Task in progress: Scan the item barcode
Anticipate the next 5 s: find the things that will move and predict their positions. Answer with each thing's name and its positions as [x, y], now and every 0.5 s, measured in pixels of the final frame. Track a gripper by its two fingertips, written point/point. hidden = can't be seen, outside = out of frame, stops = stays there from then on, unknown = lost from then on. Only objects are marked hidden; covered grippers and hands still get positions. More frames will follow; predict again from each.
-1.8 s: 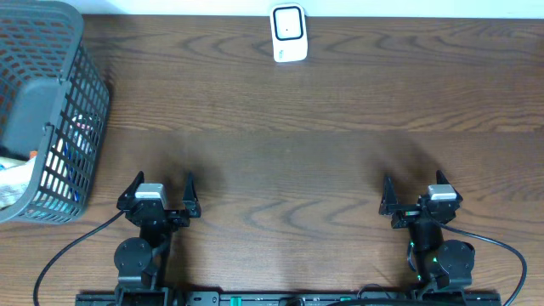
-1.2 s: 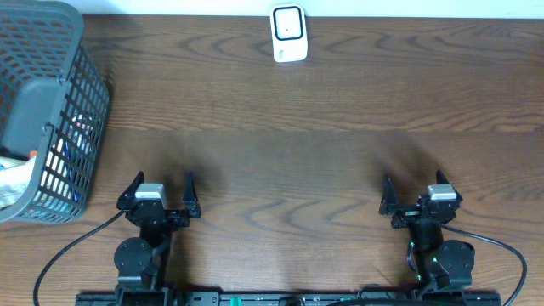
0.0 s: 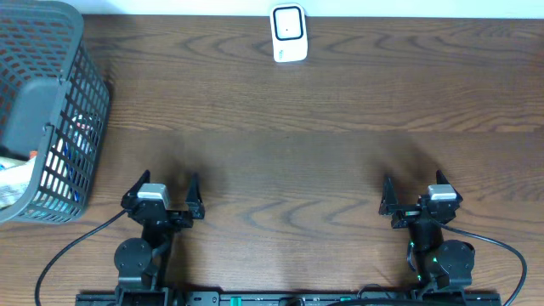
robot's left gripper: [151, 172]/[195, 175] [158, 157]/[206, 180] [132, 110]/[193, 139] [151, 34]/[209, 77] outside outside outside/[10, 95] [3, 162]/[30, 125] [32, 183]/[55, 150] [42, 189]/[60, 163] [39, 176]/[43, 172]

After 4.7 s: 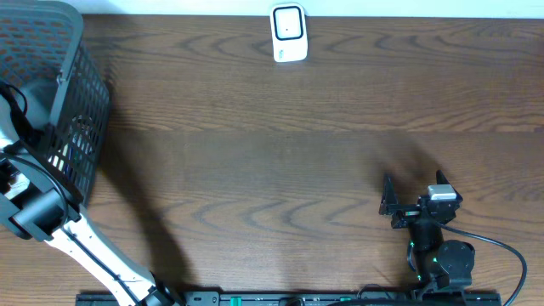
white and blue snack bag: [19, 177] [15, 162] hidden [8, 32] [121, 35] [218, 69] [246, 104] [272, 130] [283, 140] stops
robot's left gripper: [45, 184]/[54, 171] [30, 163]/[33, 158] outside outside [136, 12]/[142, 9] [219, 76]/[225, 76] [236, 116]/[241, 116] [261, 131]/[279, 133] [252, 123]/[272, 124] [126, 27]/[179, 10] outside/[47, 4]

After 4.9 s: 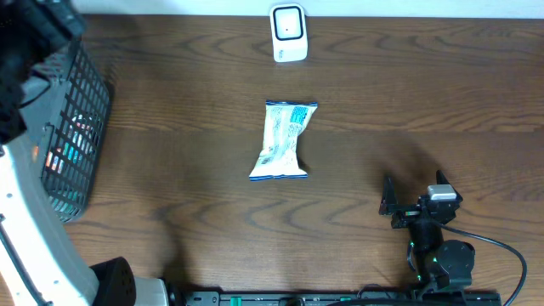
robot's left gripper: [16, 35]/[66, 1] outside/[4, 30] outside/[23, 57] [2, 115]/[38, 79] [11, 122]/[46, 89] [10, 134]/[46, 103] [5, 148]/[37, 113] outside/[25, 129] [13, 180]/[41, 144] [33, 194]/[57, 159] [50, 208]/[73, 175]

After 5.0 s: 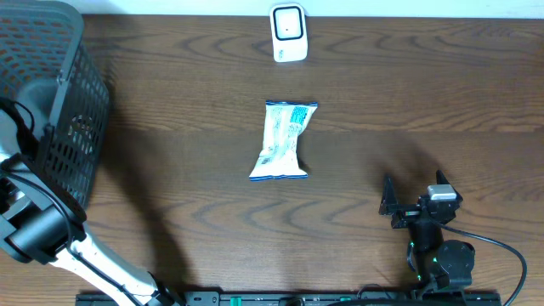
small teal packet: hidden [53, 200] [53, 196] [54, 168] [94, 125] [133, 81] [171, 54] [199, 88] [228, 122] [245, 143] [245, 143]
robot's left gripper: [50, 208]/[73, 175] [51, 215]/[67, 188] [60, 207]/[62, 204] [28, 162]/[29, 158] outside [35, 40]/[37, 36] [188, 70]/[193, 69] [234, 120]/[238, 121] [242, 143]/[247, 143] [227, 129]/[258, 129] [200, 80]/[244, 75]

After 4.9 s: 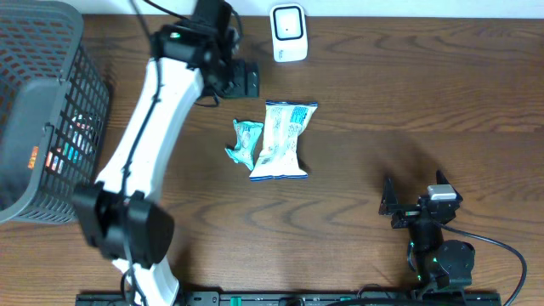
small orange box: [45, 160] [45, 160] [45, 160] [45, 160] [45, 160] [45, 160] [45, 160] [45, 160] [45, 160] [45, 160] [32, 114]
robot's left gripper: [211, 90]/[253, 87] [137, 45]/[186, 32] [43, 42]/[84, 8] outside outside outside/[24, 87] [20, 152]/[45, 118] [36, 166]/[57, 136] [42, 164]/[57, 141] [52, 157]/[53, 156] [13, 123]/[14, 121]

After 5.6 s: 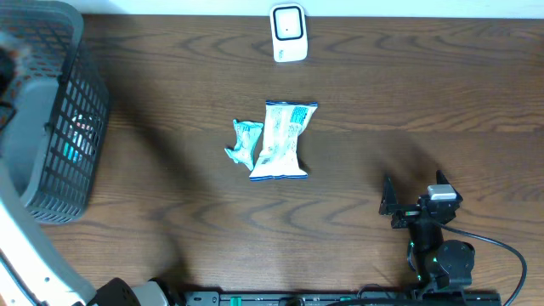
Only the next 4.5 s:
small orange box: [14, 51] [197, 128] [198, 148] [198, 148] [198, 148] [198, 148] [198, 148] [209, 144] stops
robot's left gripper: [6, 53]/[7, 52] [144, 43]/[145, 42] [205, 81]/[215, 80] [161, 107]/[190, 107] [160, 121]/[188, 123] [163, 142]/[189, 145] [186, 158]/[211, 157] [218, 153]/[240, 147] [222, 125]/[252, 116] [204, 82]/[239, 74]

